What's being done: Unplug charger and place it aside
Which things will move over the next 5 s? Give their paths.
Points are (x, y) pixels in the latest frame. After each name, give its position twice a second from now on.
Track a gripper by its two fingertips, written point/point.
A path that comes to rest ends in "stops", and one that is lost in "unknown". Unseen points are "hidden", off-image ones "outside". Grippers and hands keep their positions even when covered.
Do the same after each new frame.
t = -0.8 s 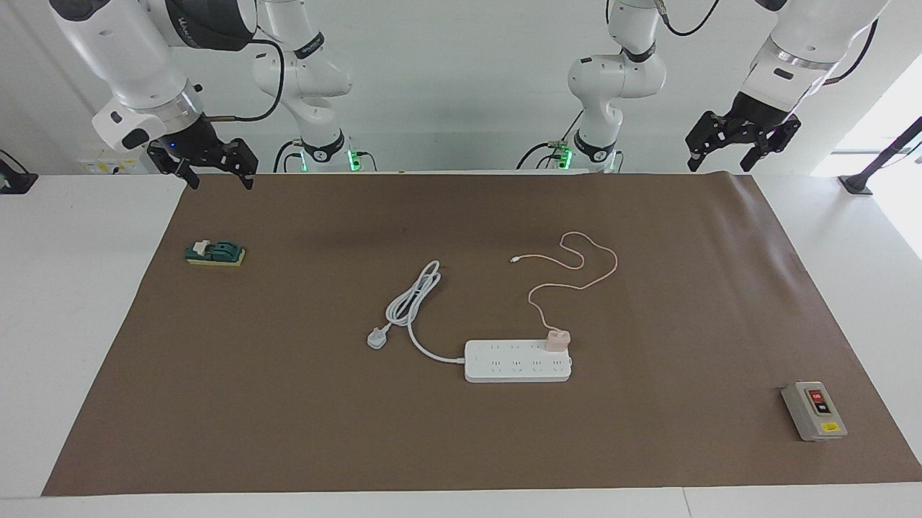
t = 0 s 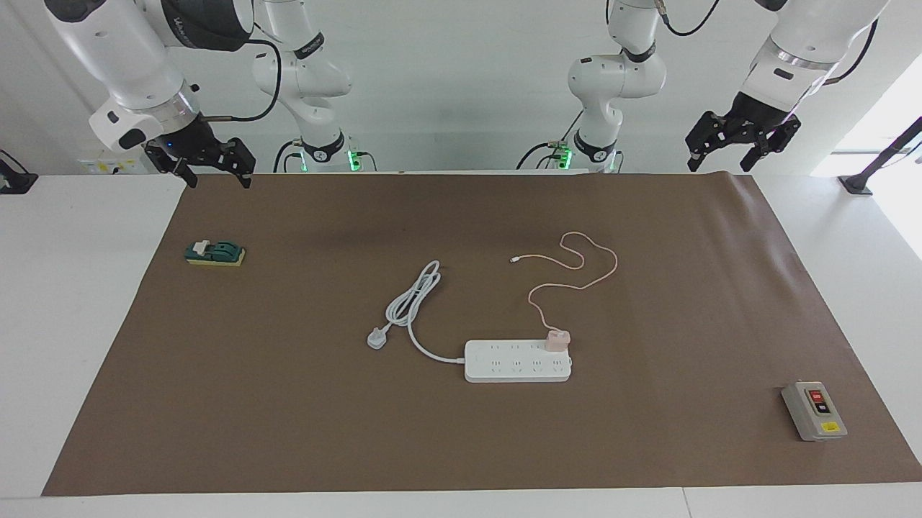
robot's left gripper: (695, 167)/(744, 167) (695, 167)/(744, 167) (692, 168)/(735, 160) (666, 197)/(682, 167) (615, 297)/(610, 257) (587, 343)/(580, 302) (569, 358)/(562, 318) (559, 360)/(554, 321) (561, 360)/(556, 322) (561, 357)/(557, 326) (559, 350)/(557, 337)
robot's right gripper: (195, 183)/(245, 184) (217, 180)/(259, 186) (292, 203)/(317, 224) (380, 248)/(392, 280) (439, 294)/(445, 331) (461, 323)/(467, 363) (475, 324)/(483, 362) (474, 328)/(483, 366) (472, 334)/(481, 373) (469, 340)/(479, 378) (469, 345)/(478, 381)

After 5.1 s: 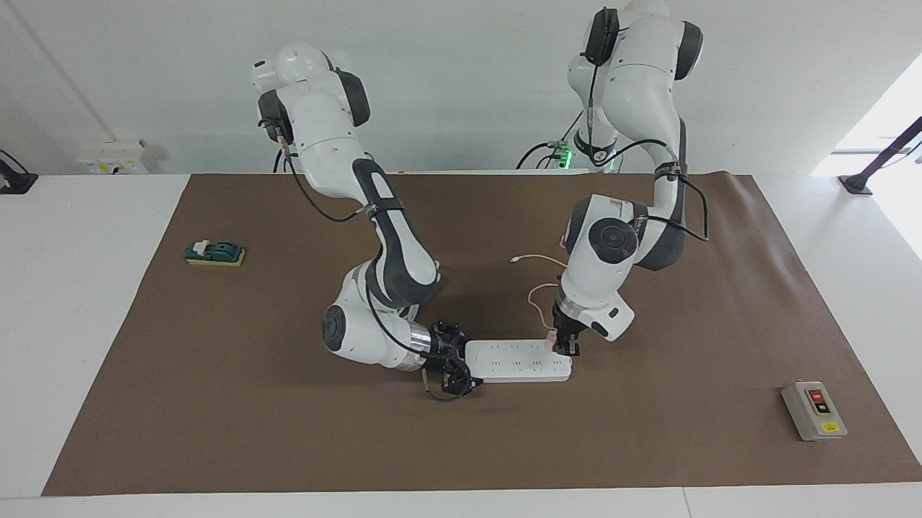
pink charger with cable: (558, 340) (558, 340) (560, 334) (581, 310) (617, 294) (663, 282) (672, 273) (662, 280) (654, 282) stops
robot's left gripper: (559, 350)/(557, 337) (559, 350)/(558, 337) (559, 349)/(558, 336) (586, 312)/(584, 299) (614, 302)/(619, 290) (654, 284)/(666, 279) (667, 275)/(679, 273) (670, 267)/(695, 265) (699, 264)/(736, 260) (732, 222)/(774, 218) (725, 196)/(770, 193)
robot's right gripper: (469, 345)/(478, 381) (469, 345)/(478, 381) (469, 345)/(478, 381) (469, 345)/(478, 381) (471, 344)/(480, 382) (464, 338)/(472, 377) (402, 305)/(413, 343) (295, 275)/(324, 298) (199, 256)/(247, 257) (153, 211)/(207, 209) (163, 197)/(216, 195)

